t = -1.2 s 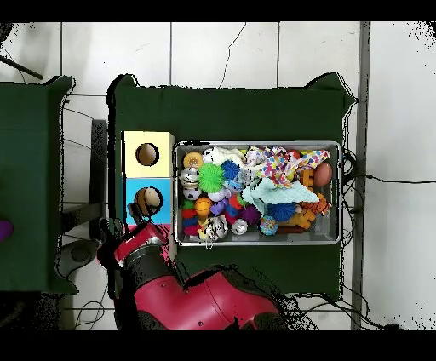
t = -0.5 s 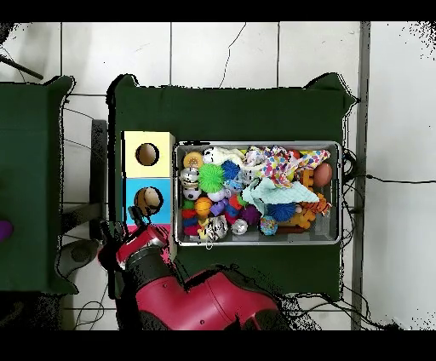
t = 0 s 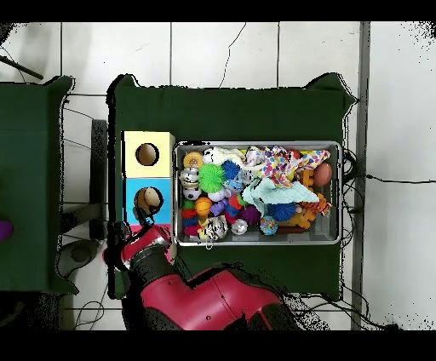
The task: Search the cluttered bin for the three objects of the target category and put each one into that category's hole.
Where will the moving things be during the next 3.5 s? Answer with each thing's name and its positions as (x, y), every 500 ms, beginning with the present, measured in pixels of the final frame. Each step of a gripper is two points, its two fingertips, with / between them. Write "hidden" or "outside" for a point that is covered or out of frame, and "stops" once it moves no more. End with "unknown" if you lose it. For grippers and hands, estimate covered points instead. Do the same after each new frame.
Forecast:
gripper: (125, 220)/(139, 209) (130, 224)/(144, 213) (130, 230)/(143, 218) (140, 242)/(152, 231) (148, 252)/(160, 240) (149, 252)/(160, 240) (154, 250)/(166, 239) (162, 249)/(173, 238)

